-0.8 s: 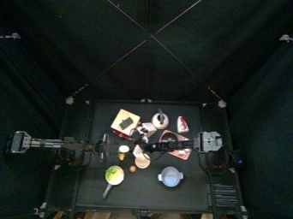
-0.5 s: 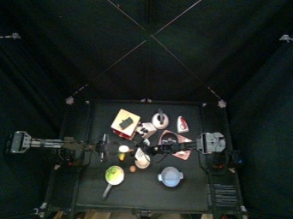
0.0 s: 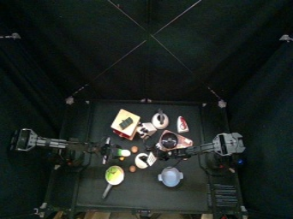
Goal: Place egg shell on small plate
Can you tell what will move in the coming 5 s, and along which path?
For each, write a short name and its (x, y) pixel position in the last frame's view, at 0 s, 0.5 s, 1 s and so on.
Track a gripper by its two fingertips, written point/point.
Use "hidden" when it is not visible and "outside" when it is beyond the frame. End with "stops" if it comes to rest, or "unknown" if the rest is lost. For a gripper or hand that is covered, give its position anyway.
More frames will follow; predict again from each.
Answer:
white egg shell: (125, 153) (133, 155) (137, 157) (138, 157) (139, 156) (138, 152) (139, 149) (139, 150) (140, 152) (140, 154) (141, 156)
robot's left gripper: (126, 152)/(124, 161) (135, 154)/(135, 162) (136, 154)/(136, 163) (137, 154)/(137, 162) (138, 152)/(138, 161) (137, 146)/(138, 155) (135, 151)/(140, 159) (135, 152)/(142, 157) (135, 160)/(143, 163) (137, 162)/(145, 165) (139, 164)/(147, 166)
robot's right gripper: (142, 159)/(146, 152) (147, 160)/(152, 153) (154, 158)/(160, 152) (156, 156)/(162, 150) (156, 156)/(162, 150) (156, 156)/(162, 150) (158, 151)/(163, 145) (164, 144)/(170, 138) (166, 142)/(171, 136) stops

